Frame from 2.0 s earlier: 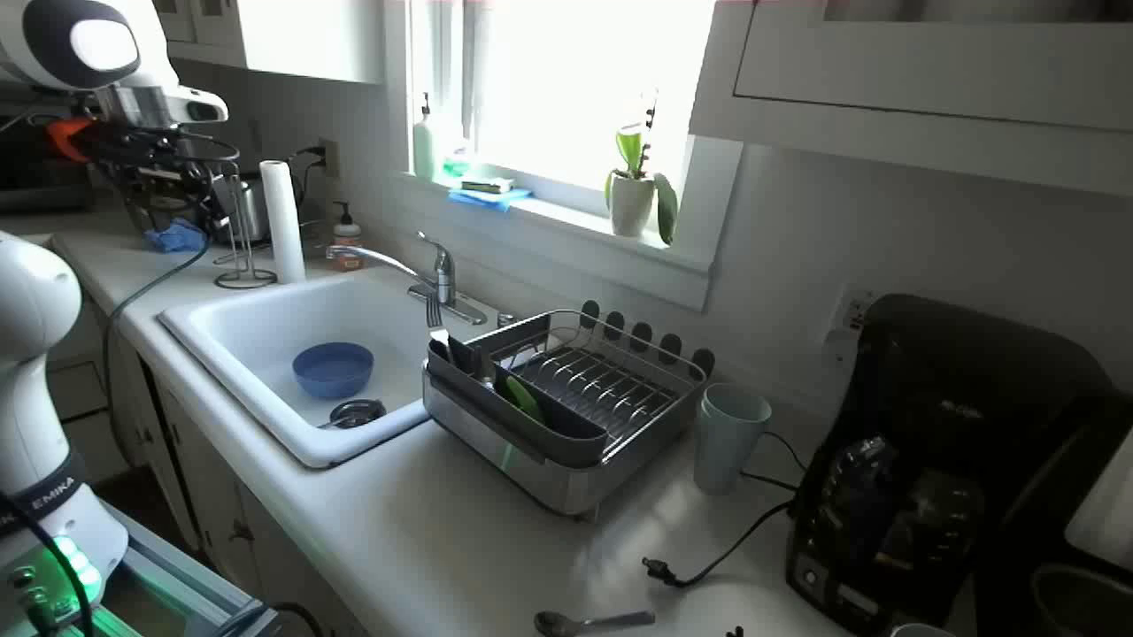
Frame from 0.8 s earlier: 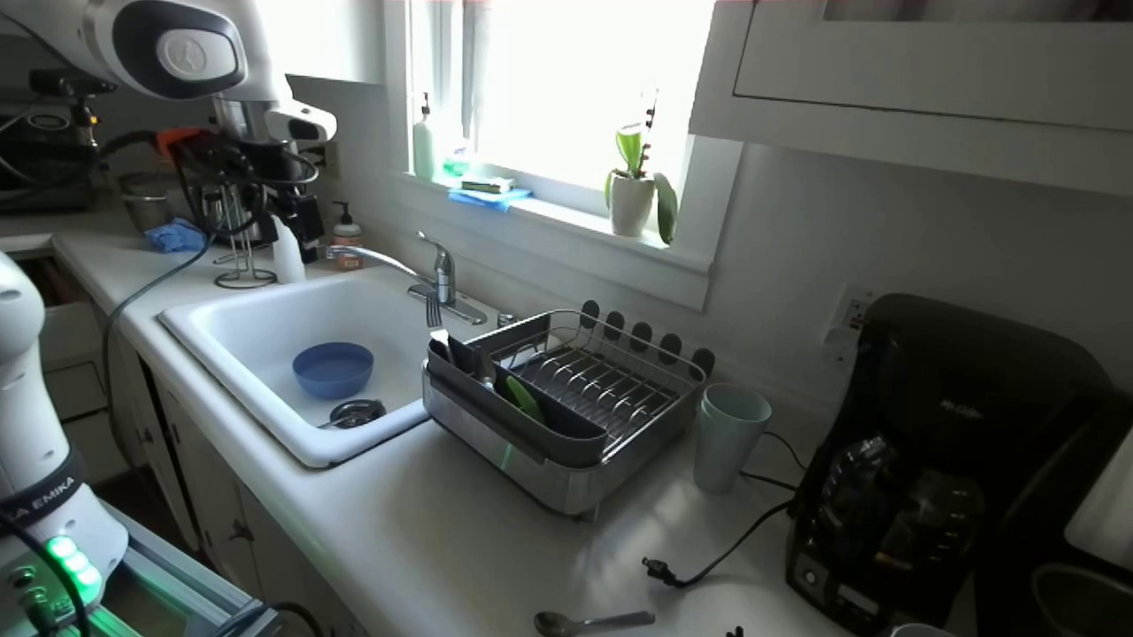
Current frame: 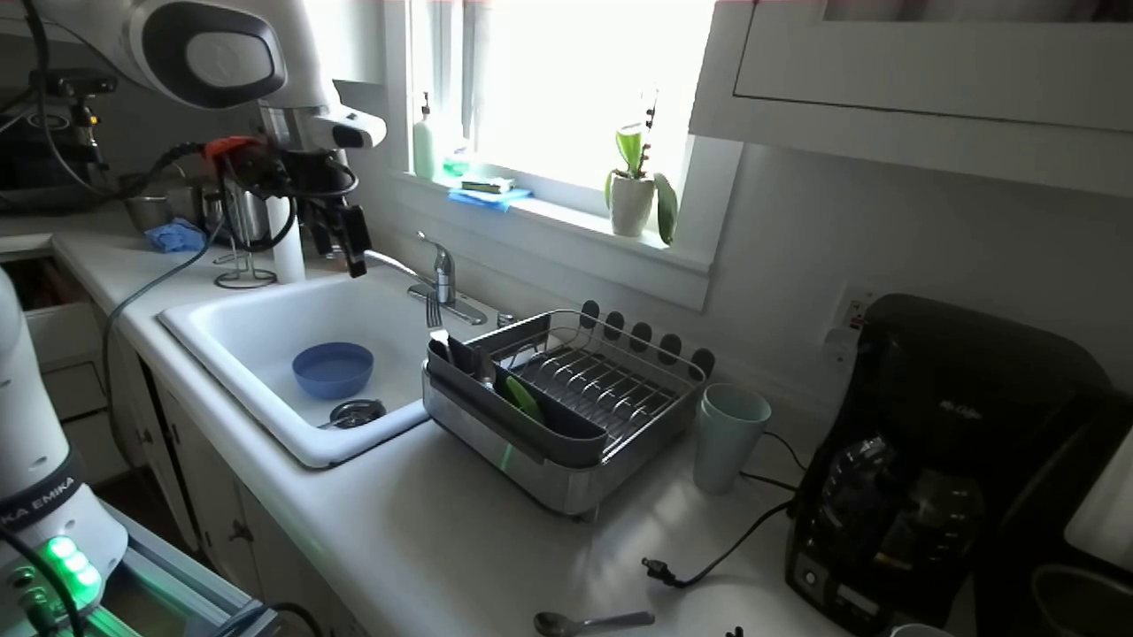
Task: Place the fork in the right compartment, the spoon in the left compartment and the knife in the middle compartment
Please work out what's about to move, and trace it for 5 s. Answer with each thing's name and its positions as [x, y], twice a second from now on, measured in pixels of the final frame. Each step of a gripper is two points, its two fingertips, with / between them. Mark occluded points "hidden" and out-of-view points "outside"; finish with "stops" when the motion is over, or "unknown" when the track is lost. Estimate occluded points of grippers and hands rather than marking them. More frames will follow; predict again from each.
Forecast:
metal fork: [441, 345] [441, 345] [441, 345] [442, 345] [442, 345] [457, 347] [463, 331] [477, 293] [487, 255] [495, 285] [503, 315]
gripper: [359, 274]/[329, 254] [389, 286]/[355, 271] [416, 294]/[380, 282] [438, 306]/[402, 296] [441, 321]/[424, 316] [446, 318]/[444, 318] [452, 302]/[450, 302] [452, 256]/[451, 256] [459, 208]/[458, 208] [463, 226]/[462, 226] [474, 258]/[472, 257]

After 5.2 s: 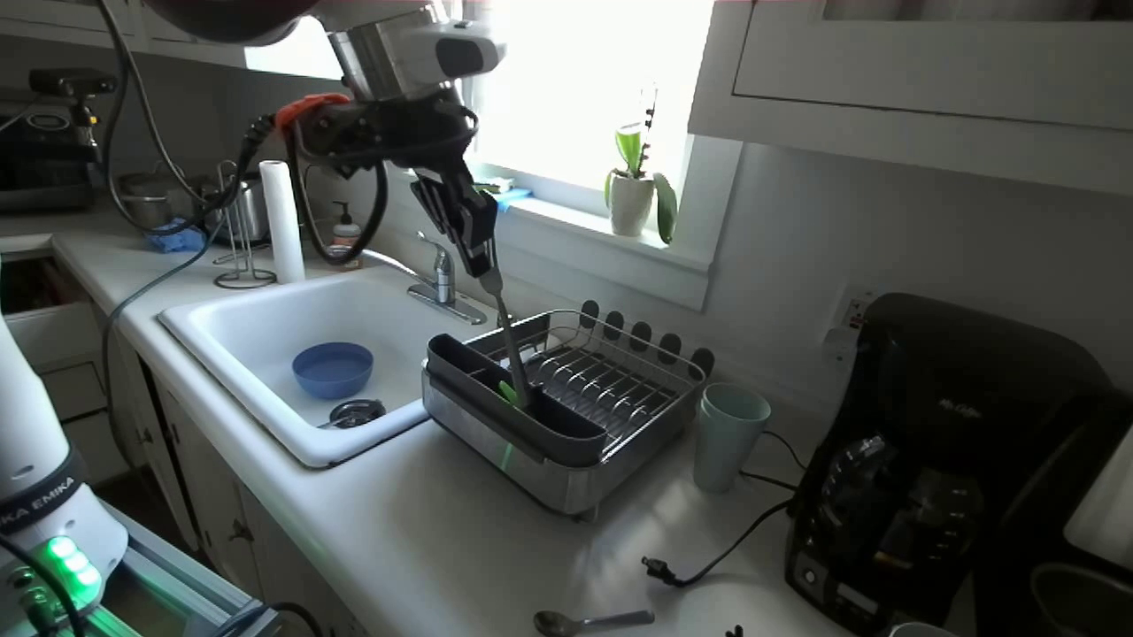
metal fork: [506, 327] [514, 336] [527, 345] [537, 358] [547, 381] [560, 404] [568, 416] [553, 415] stops
gripper: [480, 273]/[479, 272] [486, 279]/[484, 278] [503, 290]/[501, 289] [519, 302]/[517, 301] [525, 352]/[524, 351] [552, 371]/[550, 370] [576, 399]/[554, 378] [572, 392]/[531, 353] [548, 399]/[515, 362] [544, 404]/[520, 377] [531, 397]/[528, 393]

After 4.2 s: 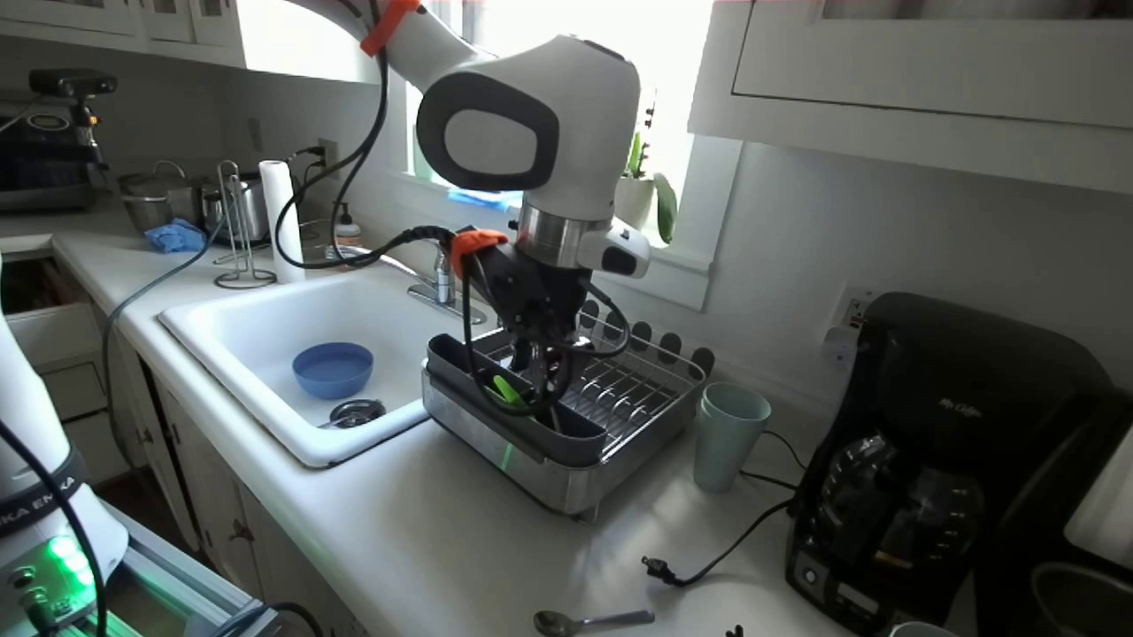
metal spoon: [506, 403] [508, 402] [509, 401] [510, 388] [512, 349] [507, 297] [476, 262] [458, 288] [455, 316] [454, 338] [456, 346]
gripper: [544, 401]/[519, 372] [538, 402]/[523, 385] [534, 390]/[532, 388] [540, 365]/[538, 362] [539, 324]/[536, 322] [535, 261]/[532, 260] [493, 226]/[490, 226] [479, 254]/[476, 254] [477, 282]/[475, 282] [472, 308]/[469, 307] [476, 313]/[473, 313]

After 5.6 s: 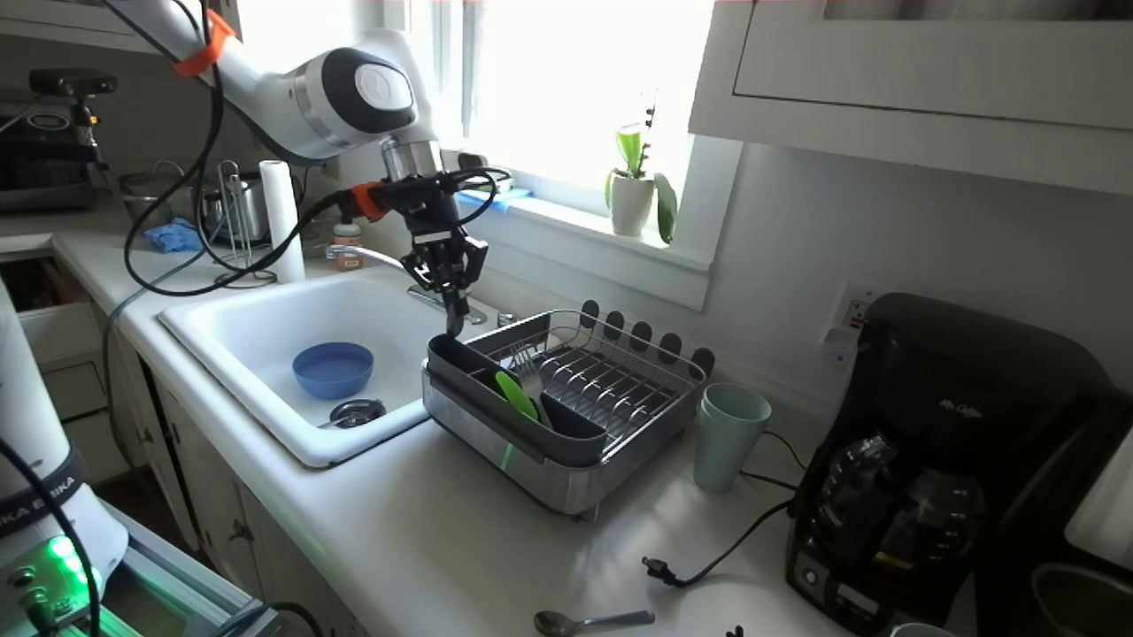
green plastic knife: [529, 414] [529, 414] [529, 414] [529, 414] [529, 414] [530, 415] [532, 416] [535, 418] [545, 419] [555, 403] [560, 352]
gripper: [465, 314]/[456, 315] [474, 314]/[440, 318] [497, 326]/[448, 325] [508, 350]/[458, 341] [506, 362]/[465, 346] [508, 372]/[479, 354] [507, 391]/[490, 377] [507, 392]/[503, 388] [520, 389]/[519, 389] [528, 364]/[527, 364] [529, 308]/[527, 308]

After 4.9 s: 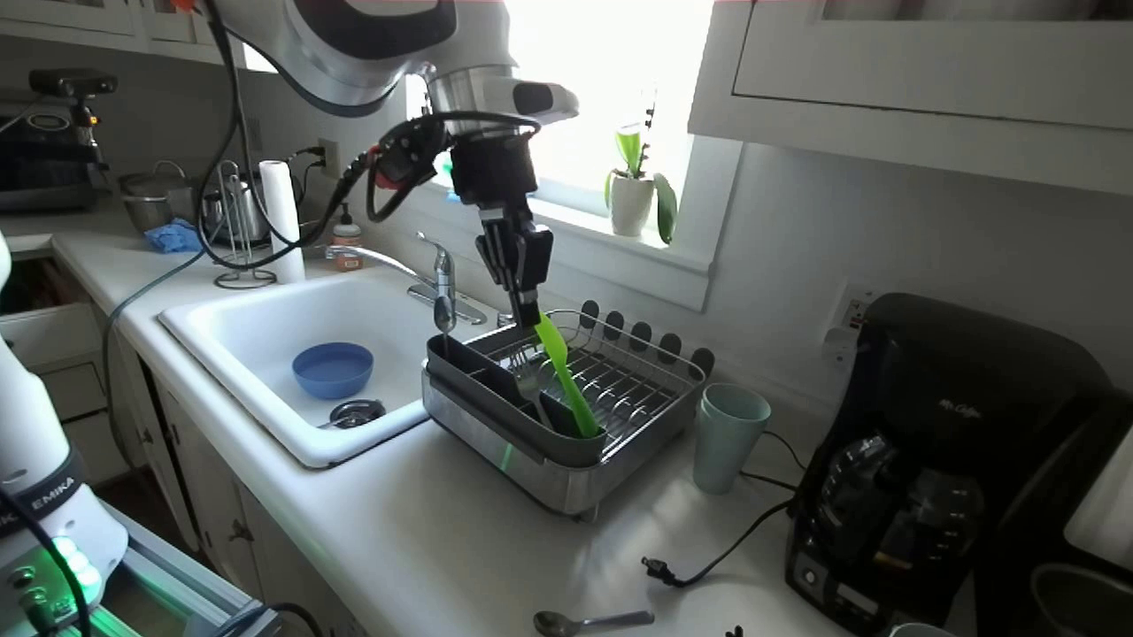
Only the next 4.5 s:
green plastic knife: [565, 373] [547, 294] [519, 296] [490, 303] [468, 313] [485, 336] [490, 354] [489, 367] [481, 372] [475, 377]
gripper: [530, 325]/[529, 325] [510, 246]/[508, 246] [448, 196]/[446, 195] [435, 229]/[433, 228] [447, 262]/[445, 262] [465, 288]/[463, 287] [479, 313]/[477, 312] [478, 339]/[468, 337] [505, 324]/[468, 316] [517, 280]/[470, 266]

